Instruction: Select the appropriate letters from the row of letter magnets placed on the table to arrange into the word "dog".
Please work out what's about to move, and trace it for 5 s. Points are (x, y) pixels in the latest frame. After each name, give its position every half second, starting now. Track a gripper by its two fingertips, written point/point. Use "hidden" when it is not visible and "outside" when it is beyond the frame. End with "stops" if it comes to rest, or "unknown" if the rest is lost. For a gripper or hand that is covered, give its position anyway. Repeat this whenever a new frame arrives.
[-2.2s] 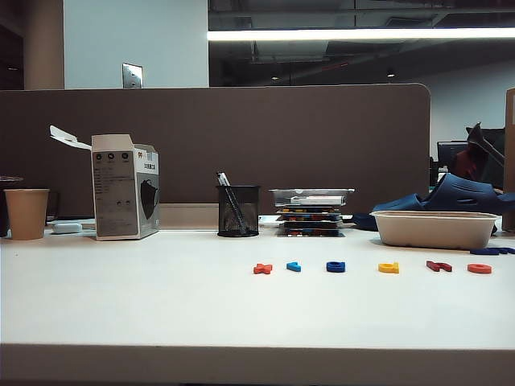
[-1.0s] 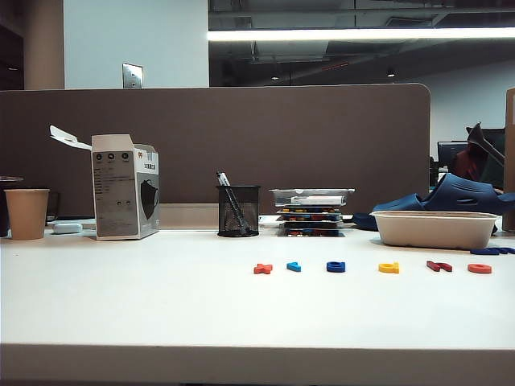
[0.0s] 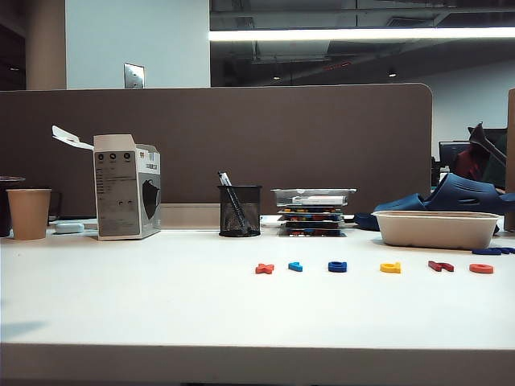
robot's right gripper: outside outside outside outside outside outside (405, 121)/(423, 127) (365, 205)/(403, 214) (372, 248)/(413, 255) (367, 262)/(407, 269) (369, 263)/(409, 269)

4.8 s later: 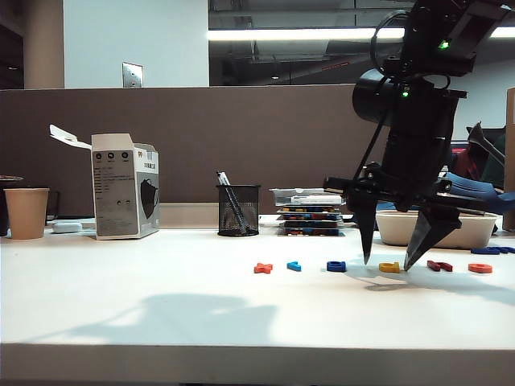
robot's right gripper: (367, 262)/(407, 269) (371, 264)/(411, 270) (379, 266)/(407, 270) (382, 266)/(406, 270) (381, 267)/(406, 270) (380, 270)/(400, 273) (371, 267)/(403, 273) (368, 259)/(403, 267) (363, 264)/(398, 272) (374, 271)/(409, 276) (375, 276)/(408, 281)

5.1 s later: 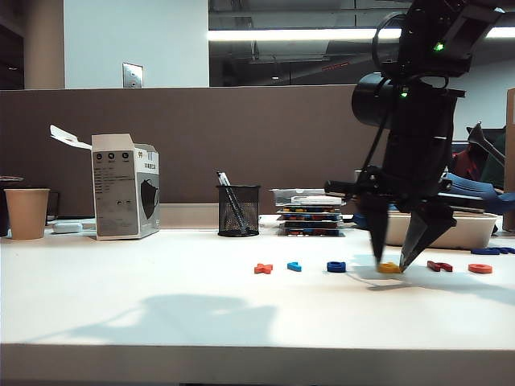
yellow letter d magnet: (389, 268) (390, 268) (392, 268) (409, 272) (409, 266) stops
robot's right gripper: (377, 277)/(407, 280) (383, 278)/(404, 280) (385, 278)/(403, 280) (410, 286)/(429, 287) (387, 289)/(407, 290) (376, 234)/(394, 235) (397, 218)/(429, 220) (394, 260)/(429, 262) (387, 264)/(422, 266) (389, 268)/(421, 270) (398, 269)/(416, 270)

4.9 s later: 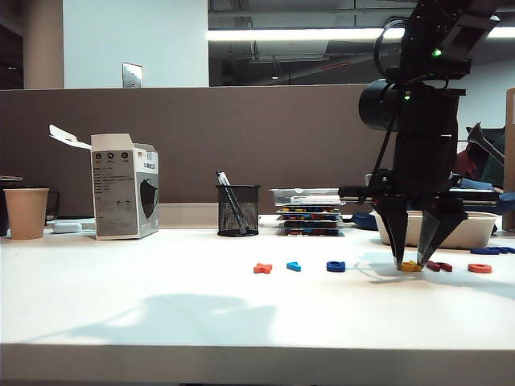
yellow letter d magnet: (410, 266) (401, 269) (385, 276) (353, 284) (307, 285) (303, 286) (295, 286) stops
robot's right gripper: (397, 269)/(416, 270) (383, 271)/(400, 273) (379, 276)/(396, 278) (354, 286)/(373, 287) (296, 282)/(314, 284) (291, 281)/(314, 285) (285, 260)/(317, 266) (381, 236)/(413, 238) (464, 231)/(499, 229) (459, 256)/(493, 257) (458, 259)/(492, 260)

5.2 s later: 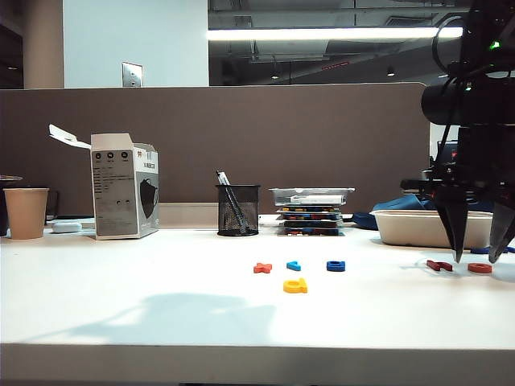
red letter o magnet: (480, 269) (480, 269) (480, 269) (481, 268) (482, 268) (469, 271) (449, 277) (384, 284) (348, 286) (340, 286) (342, 287)
robot's right gripper: (459, 260)/(493, 260) (466, 267)/(500, 268) (465, 267)/(499, 268) (466, 269)/(499, 270) (471, 269)/(494, 270) (478, 273)/(502, 273) (437, 277)/(461, 278) (377, 282)/(402, 284) (322, 284)/(348, 288) (330, 285)/(357, 288) (330, 285)/(368, 287)

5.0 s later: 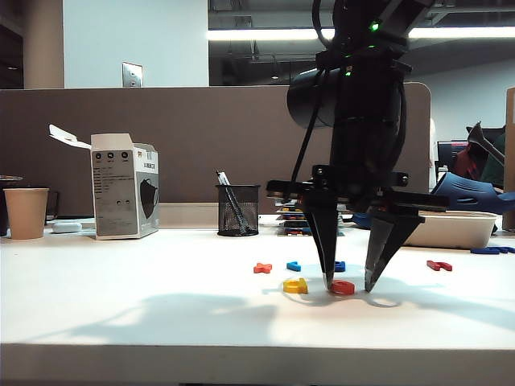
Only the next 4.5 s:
dark blue letter g magnet: (336, 266) (336, 266) (336, 266) (336, 266) (336, 266) (338, 266) (346, 266) (355, 270) (376, 277) (387, 284)
robot's right gripper: (330, 285)/(368, 287) (325, 272)/(362, 275) (326, 246)/(361, 248) (325, 242)/(357, 246) (315, 260)/(344, 263) (328, 265)/(358, 266) (337, 266)/(353, 267) (347, 271)/(363, 270) (367, 275)/(384, 274) (376, 283)/(394, 282)

